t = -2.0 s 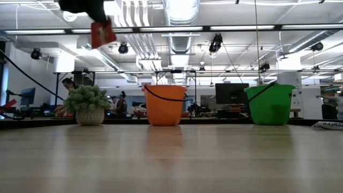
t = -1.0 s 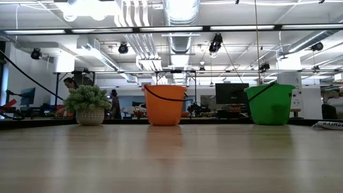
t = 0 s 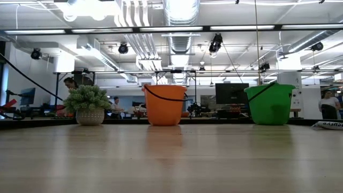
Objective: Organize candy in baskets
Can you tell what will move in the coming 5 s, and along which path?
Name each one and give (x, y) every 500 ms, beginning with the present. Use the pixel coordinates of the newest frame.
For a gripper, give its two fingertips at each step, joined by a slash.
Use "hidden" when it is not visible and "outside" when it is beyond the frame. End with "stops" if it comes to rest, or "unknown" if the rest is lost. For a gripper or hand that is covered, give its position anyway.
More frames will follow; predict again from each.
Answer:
red candy packet: hidden hidden hidden hidden hidden hidden hidden hidden hidden (237, 29) (246, 44)
robot's left gripper: outside outside outside outside outside outside outside outside outside (136, 11)/(136, 10) (129, 24)/(130, 24)
robot's right gripper: outside outside outside outside outside outside outside outside (220, 5)/(220, 5) (232, 23)/(233, 23) (244, 43)/(244, 43)

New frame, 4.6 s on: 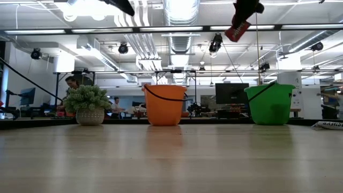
red candy packet: (237, 29) (248, 50) (261, 67) (263, 76) hidden hidden hidden hidden hidden hidden hidden
robot's left gripper: (134, 15)/(134, 14) (127, 26)/(128, 26) (127, 27)/(128, 26) (127, 27)/(128, 26) (127, 27)/(128, 26) (127, 27)/(128, 26) (123, 30)/(124, 29) (122, 31)/(122, 30) stops
robot's right gripper: (235, 28)/(235, 28) (246, 48)/(246, 48) (259, 66)/(259, 66) (263, 72)/(263, 72) (261, 72)/(264, 72) (258, 67)/(260, 67) (253, 53)/(255, 54) (258, 45)/(260, 46) (278, 43)/(280, 45) (310, 57)/(311, 58) (314, 83)/(316, 84)

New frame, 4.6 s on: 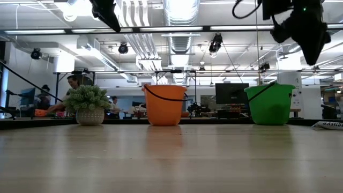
robot's left gripper: (119, 32)/(120, 31) (119, 32)/(120, 31) (115, 34)/(116, 33) (113, 35)/(113, 34) (113, 35)/(113, 34) (86, 31)/(86, 26) (55, 23)/(50, 10) outside outside outside outside
robot's right gripper: (311, 61)/(313, 62) (315, 85)/(317, 85) (322, 93)/(325, 93) (322, 90)/(326, 91) (274, 57)/(278, 61) (250, 47)/(253, 52) (257, 47)/(259, 51) (260, 44)/(261, 49) (272, 38)/(272, 43) (272, 35)/(272, 40) (272, 35)/(272, 40)

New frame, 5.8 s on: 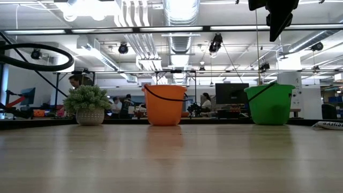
robot's right gripper: (272, 35)/(272, 40) (272, 35)/(272, 40) (265, 34)/(265, 39) (242, 11)/(241, 21) outside outside outside outside outside outside outside

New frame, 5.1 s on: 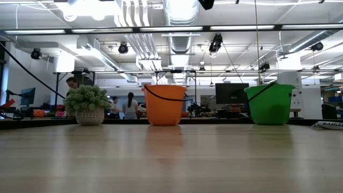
robot's left gripper: outside outside outside outside outside outside outside outside outside outside (170, 2)/outside

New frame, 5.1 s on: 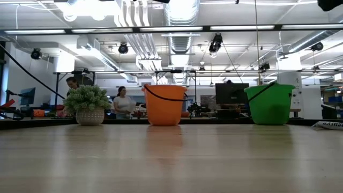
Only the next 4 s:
robot's right gripper: outside (321, 47)/(324, 49) (312, 59)/(314, 59) (313, 79)/(315, 79) (323, 97)/(324, 97) (313, 103)/(315, 103) (315, 116)/(318, 116) (308, 106)/(313, 106) (320, 107)/(327, 105)

